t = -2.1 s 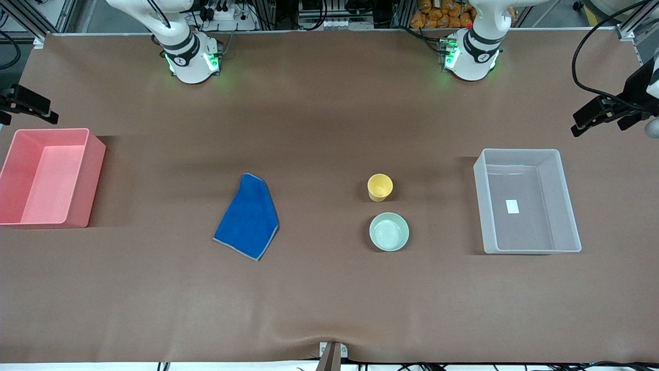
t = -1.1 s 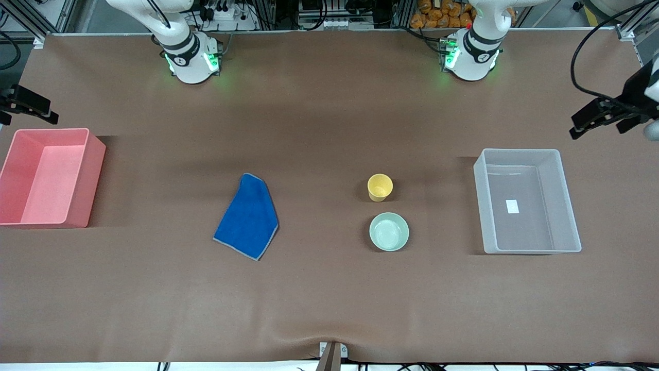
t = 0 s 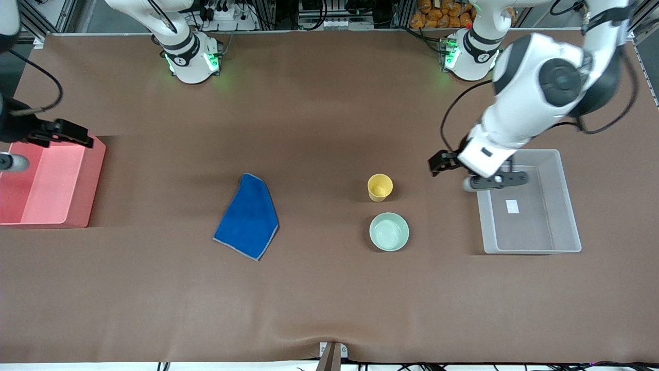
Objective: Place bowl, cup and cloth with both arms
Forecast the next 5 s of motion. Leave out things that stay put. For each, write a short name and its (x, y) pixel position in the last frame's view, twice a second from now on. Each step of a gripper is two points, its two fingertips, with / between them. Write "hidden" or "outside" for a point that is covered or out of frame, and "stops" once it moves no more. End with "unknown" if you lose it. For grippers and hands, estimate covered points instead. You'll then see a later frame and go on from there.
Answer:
yellow cup: (380, 188) (380, 188) (380, 188) (378, 188) (380, 187) (441, 186) (503, 184) (533, 181) (517, 187) (511, 187) (511, 187)
robot's left gripper: (434, 173)/(467, 170) (389, 181)/(416, 176) (383, 185)/(403, 180) (381, 181)/(395, 176) (387, 184)/(388, 183) (427, 187)/(428, 187) (511, 179)/(512, 179) (551, 178)/(552, 178) (529, 187)/(530, 187) (522, 186)/(526, 185) (525, 186)/(548, 182)
robot's right gripper: (52, 144)/(92, 144) (104, 168)/(138, 173) (140, 179)/(172, 187) (158, 187)/(187, 197) (175, 191)/(201, 203) (201, 192)/(224, 205) (208, 193)/(231, 206) (212, 195)/(236, 205) (218, 199)/(241, 209) stops

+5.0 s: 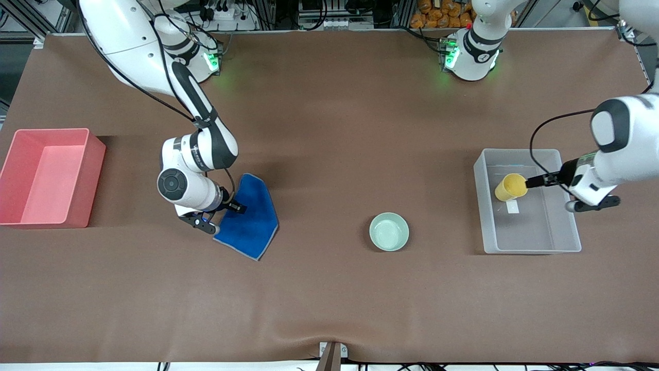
pale green bowl: (389, 232) (389, 232) (389, 232) (389, 232) (389, 232) (389, 232) (400, 237) (439, 241) (492, 230) (532, 216) (547, 212)
blue cloth: (247, 218) (245, 216) (245, 217) (238, 217) (207, 208) (170, 197) (118, 185) (73, 171) (40, 163) (42, 173) (48, 180)
robot's left gripper: (527, 185)/(552, 181) (528, 194)/(557, 189) (462, 214)/(490, 206) (422, 230)/(446, 220) (399, 229)/(420, 221) (398, 226)/(411, 221) (407, 230)/(408, 230) (453, 238)/(454, 238) (527, 224)/(527, 224) (571, 209)/(572, 208) (565, 214)/(565, 214)
robot's right gripper: (223, 199)/(242, 208) (236, 202)/(237, 203) (236, 204)/(237, 204) (231, 205)/(231, 206) (205, 203)/(205, 203) (163, 188)/(164, 188) (110, 176)/(111, 177) (58, 161)/(59, 161) (0, 141)/(1, 141) (9, 161)/(9, 161) (37, 175)/(38, 175)

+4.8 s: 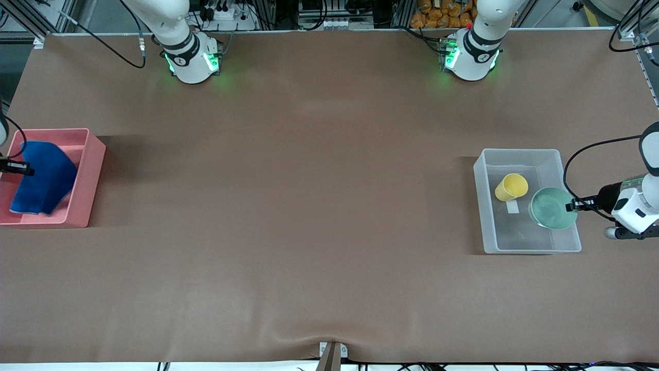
pale green bowl: (553, 208) (540, 217) (528, 220) stops
robot's left gripper: (569, 208)/(570, 208) (555, 219)/(556, 219) (544, 219)/(545, 219) (539, 222)/(556, 221) (569, 212)/(600, 211) (587, 195)/(625, 193) (618, 175)/outside (616, 164)/outside (612, 160)/(658, 157) (608, 154)/(654, 149) (596, 149)/(639, 142)
robot's right gripper: (30, 172)/(31, 172) (31, 175)/(38, 176) (12, 174)/(40, 175) outside/(25, 177) outside/(26, 178) (23, 178)/(58, 181) (72, 177)/(106, 181) (59, 146)/(96, 149) (26, 113)/(68, 114) stops

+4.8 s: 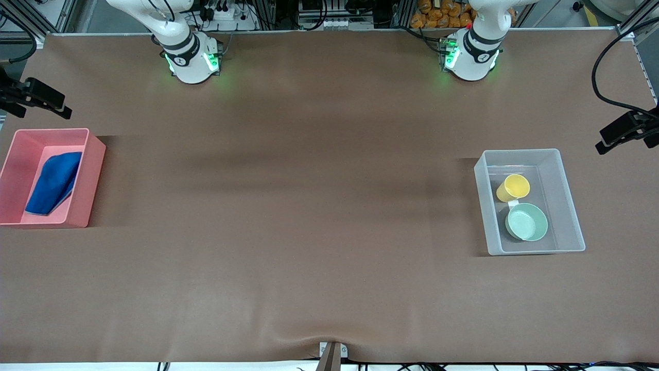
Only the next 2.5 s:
robot's left gripper: (600, 151)/(644, 144) (594, 139)/(636, 131) (579, 131)/(619, 121) (582, 126)/(622, 115) (591, 122)/(635, 116) (591, 121)/(636, 116)

